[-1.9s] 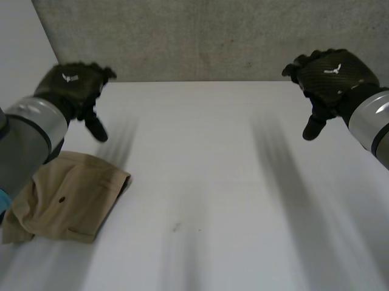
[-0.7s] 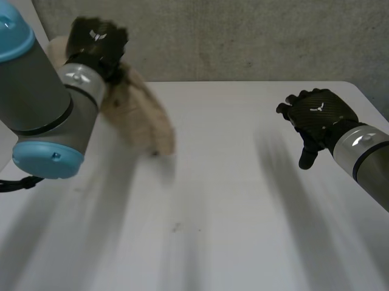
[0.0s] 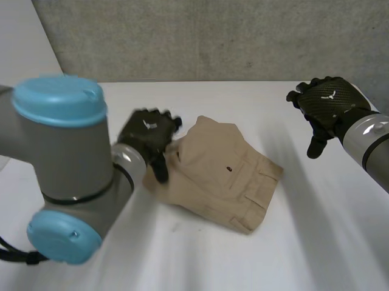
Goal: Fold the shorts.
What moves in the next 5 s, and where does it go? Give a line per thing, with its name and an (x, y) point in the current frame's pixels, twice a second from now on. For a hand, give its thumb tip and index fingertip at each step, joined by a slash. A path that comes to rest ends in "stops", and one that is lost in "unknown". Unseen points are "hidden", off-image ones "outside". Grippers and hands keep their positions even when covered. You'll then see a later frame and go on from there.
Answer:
khaki shorts: (214, 175) (214, 175) (210, 187) (207, 198) (204, 210) (204, 210) (205, 129) (207, 49) (214, 124) (216, 155) (216, 155)
left black-gloved robot hand: (163, 180)/(179, 122) (150, 172)/(164, 122) (148, 173)/(162, 127) (146, 174)/(160, 132) (145, 175)/(157, 136) (155, 170)/(163, 157) outside outside (161, 197)/(174, 155) (158, 197)/(170, 159) (154, 197)/(163, 166)
right black-gloved robot hand: (312, 156)/(288, 98) (284, 192)/(266, 138) (270, 185)/(252, 137) (256, 179)/(239, 135) (243, 172)/(225, 134) (233, 186)/(216, 150) outside outside (275, 198)/(264, 176) stops

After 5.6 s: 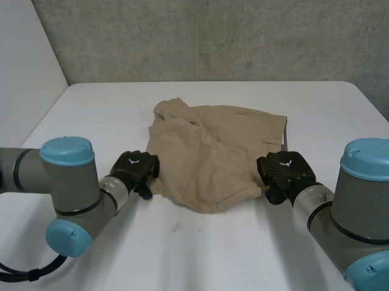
khaki shorts: (216, 155) (216, 155) (216, 155) (208, 171) (209, 189) (208, 186) (204, 193) (202, 197) stops
left black-gloved robot hand: (148, 196)/(156, 175) (147, 186)/(153, 167) (145, 175)/(151, 159) (108, 218)/(122, 194) (110, 231)/(126, 205) (127, 188)/(140, 164) (134, 180)/(152, 148) (129, 184)/(152, 145) (111, 206)/(136, 165) (116, 237)/(139, 192) (119, 256)/(141, 208)
right black-gloved robot hand: (272, 200)/(265, 181) (272, 199)/(265, 181) (272, 199)/(266, 181) (294, 212)/(279, 191) (307, 227)/(285, 204) (298, 215)/(277, 192) (301, 237)/(277, 213) (303, 249)/(277, 223) (302, 244)/(277, 219) (302, 241)/(278, 215) (302, 239)/(278, 213)

